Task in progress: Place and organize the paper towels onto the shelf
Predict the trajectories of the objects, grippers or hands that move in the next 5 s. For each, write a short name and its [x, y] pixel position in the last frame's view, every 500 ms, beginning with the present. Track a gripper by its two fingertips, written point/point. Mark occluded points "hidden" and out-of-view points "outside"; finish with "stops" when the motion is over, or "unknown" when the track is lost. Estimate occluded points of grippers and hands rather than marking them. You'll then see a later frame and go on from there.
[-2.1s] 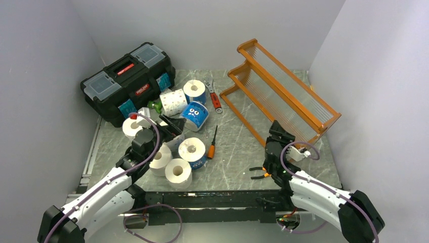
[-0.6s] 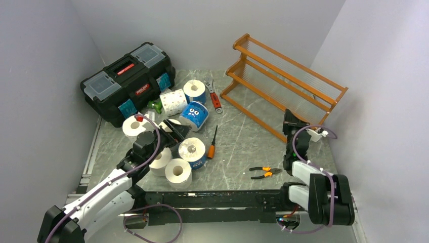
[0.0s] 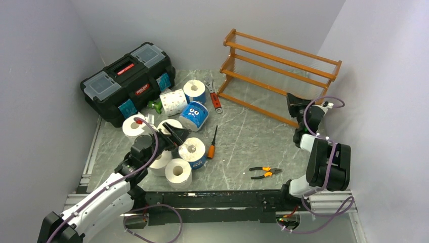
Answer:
orange wooden shelf: [279, 78] [279, 77] [278, 81] [278, 81] [278, 81] [278, 81] [278, 80] [279, 78] [278, 74] [271, 72] [268, 72]
robot's right gripper: [287, 96]/[287, 96] [289, 95]/[289, 96] [281, 102]/[283, 110] [262, 108]/[264, 118] [258, 97]/[259, 106] [257, 88]/[258, 98] [258, 86]/[258, 91] [260, 84]/[260, 85] [262, 83]/[262, 83] [256, 82]/[256, 83] [254, 80]/[254, 81]

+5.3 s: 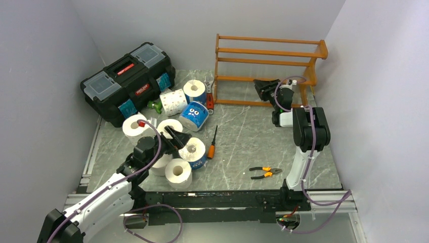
robot's left gripper: [179, 139]/[190, 135] [176, 139]/[187, 134] [163, 134]/[178, 129] [150, 137]/[167, 131] [143, 142]/[160, 135] [148, 144]/[165, 138] [151, 145]/[168, 139] [151, 145]/[167, 140] [152, 147]/[169, 142] stops
robot's right gripper: [254, 81]/[254, 85] [254, 87]/[259, 97] [234, 112]/[248, 114] [240, 127]/[259, 130] [228, 131]/[245, 132] [206, 140]/[223, 134] [202, 132]/[220, 127] [198, 136]/[215, 130] [194, 145]/[209, 137] [193, 148]/[208, 141] [192, 149]/[205, 142]

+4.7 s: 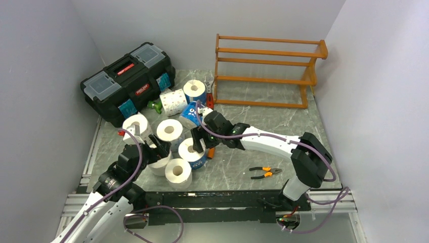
blue-wrapped paper roll: [192, 153] [192, 153] [199, 149] [220, 140] [246, 130] stops
orange-handled screwdriver: [212, 143] [212, 143] [216, 143] [220, 142] stops
robot's left gripper: [154, 148]/[170, 143] [154, 150]/[170, 144] [154, 150]/[170, 144] [156, 149]/[172, 143] [165, 146]/[181, 141] [168, 147]/[182, 142] [166, 147]/[180, 143] [166, 147]/[181, 143] [168, 147]/[183, 142] [169, 147]/[183, 142] [161, 148]/[176, 143]
robot's right gripper: [194, 148]/[207, 141] [192, 150]/[203, 143] [197, 148]/[205, 144] [226, 119]/[235, 118] [251, 124]/[259, 126] [250, 124]/[258, 126] [246, 117]/[265, 121] [253, 112]/[270, 121] [251, 121]/[264, 129] [249, 124]/[260, 130] [250, 125]/[258, 129]

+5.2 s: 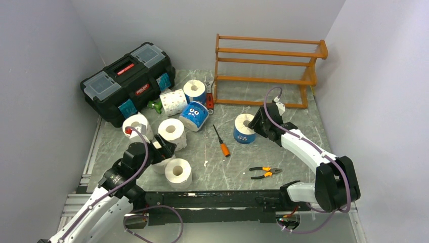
blue-wrapped paper roll: [245, 128] [247, 126] [245, 103] [240, 84] [236, 77] [233, 72] [231, 70] stops
robot's right gripper: [250, 125]/[258, 129] [252, 123]/[260, 127] [253, 101]/[260, 106] [247, 83]/[255, 88] [242, 72]/[249, 77] [239, 68]/[246, 74] [238, 66]/[244, 72] [236, 65]/[243, 70] [234, 60]/[243, 69] [235, 63]/[246, 72] [230, 81]/[244, 84]

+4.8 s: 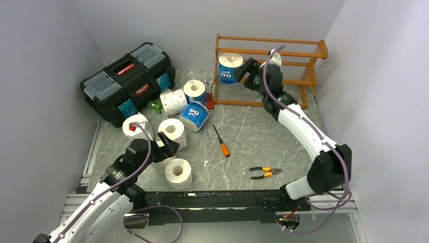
blue-wrapped paper roll: [230, 68] [230, 68] [230, 68] [229, 67] [229, 63] [229, 62] stops
robot's right gripper: [234, 71]/[247, 77] [228, 78]/[244, 77] [226, 82]/[243, 80] [225, 76]/[240, 75] [225, 77]/[239, 75] [225, 76]/[239, 75] [223, 75]/[237, 74] [222, 74]/[236, 73] [221, 74]/[237, 72] [224, 73]/[242, 73] [220, 98]/[237, 101]

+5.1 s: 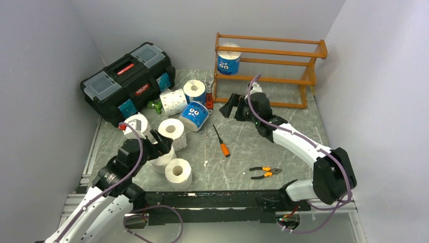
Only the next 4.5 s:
plain white paper roll: [162, 157] [162, 157] [162, 157] [162, 157] [163, 156] [154, 146] [159, 126] [217, 123] [234, 126] [242, 130]
robot's left gripper: [155, 144]/[171, 139] [143, 156]/[160, 148] [143, 161]/[158, 152] [147, 160]/[161, 152] [150, 159]/[159, 154] [143, 154]/[151, 150] [141, 128]/[150, 125] [207, 115]/[215, 118] [228, 120]/[236, 122] [233, 122]/[240, 124]
robot's right gripper: [219, 110]/[235, 113] [205, 137]/[219, 134] [212, 138]/[227, 135] [216, 139]/[231, 137] [218, 138]/[234, 137] [229, 130]/[246, 129] [240, 126]/[258, 127] [249, 129]/[267, 133] [252, 133]/[270, 139] [253, 135]/[271, 141]

